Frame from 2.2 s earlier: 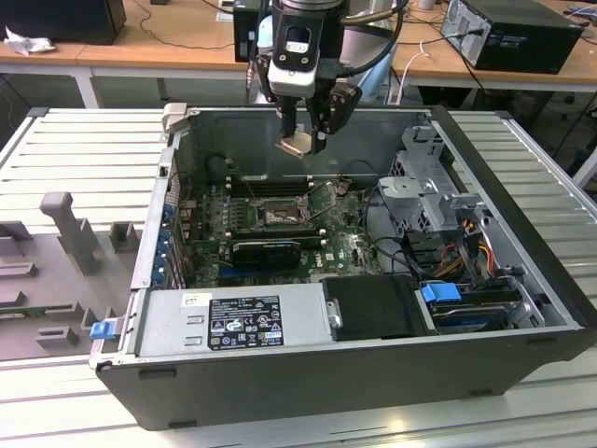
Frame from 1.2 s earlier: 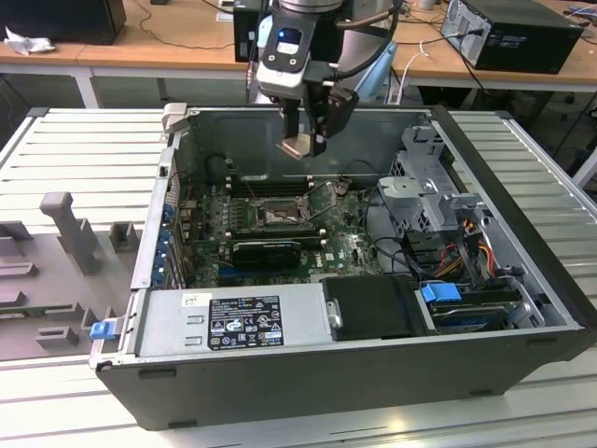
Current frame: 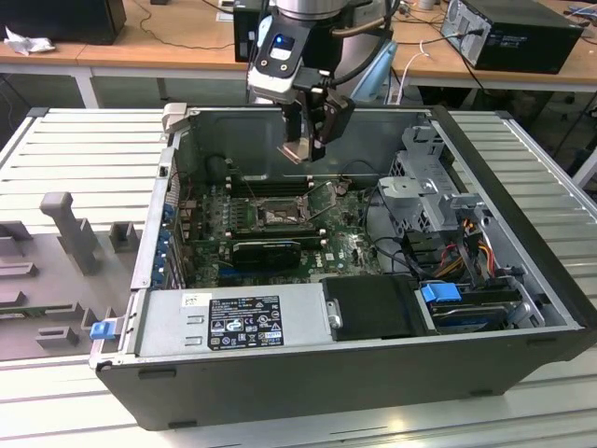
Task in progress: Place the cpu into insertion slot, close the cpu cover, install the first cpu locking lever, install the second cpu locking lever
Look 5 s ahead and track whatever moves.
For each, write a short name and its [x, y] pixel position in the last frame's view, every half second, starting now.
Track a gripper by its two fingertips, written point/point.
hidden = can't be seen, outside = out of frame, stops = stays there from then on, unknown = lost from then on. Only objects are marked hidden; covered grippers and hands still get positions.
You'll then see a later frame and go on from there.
silver square CPU chip: [300, 149] [300, 150] [301, 151] [301, 151] [302, 152] [302, 153] [302, 154] [302, 156] [303, 158] [301, 160] [300, 164]
gripper: [314, 159]/[295, 142] [314, 160]/[295, 143] [314, 160]/[296, 143] [313, 162]/[297, 144] [313, 163]/[299, 144] [312, 164]/[301, 145] [311, 166]/[303, 146] [310, 167]/[304, 147] [309, 169]/[305, 150] [307, 172]/[304, 152] [305, 176]/[302, 156]

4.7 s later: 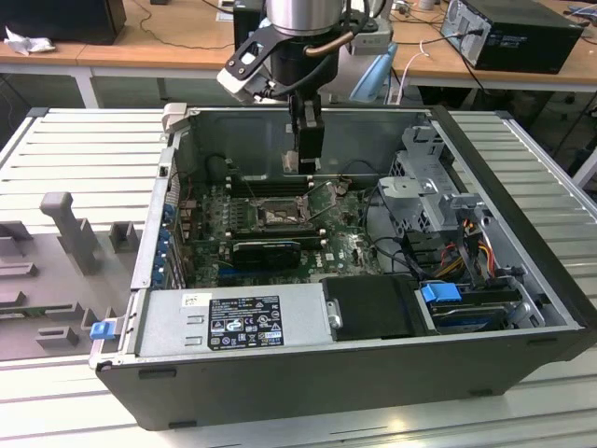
silver square CPU chip: [300, 161] [300, 165] [299, 170] [299, 176] [298, 182] [297, 187] [296, 190] [296, 192] [295, 195] [294, 198] [291, 199]
gripper: [306, 174]/[302, 154] [305, 178]/[302, 158] [303, 182]/[303, 162] [302, 189]/[302, 169] [300, 195]/[301, 175] [301, 199]/[299, 179] [301, 202]/[297, 182] [301, 204]/[297, 184] [300, 207]/[296, 187] [299, 211]/[295, 191] [297, 211]/[293, 191]

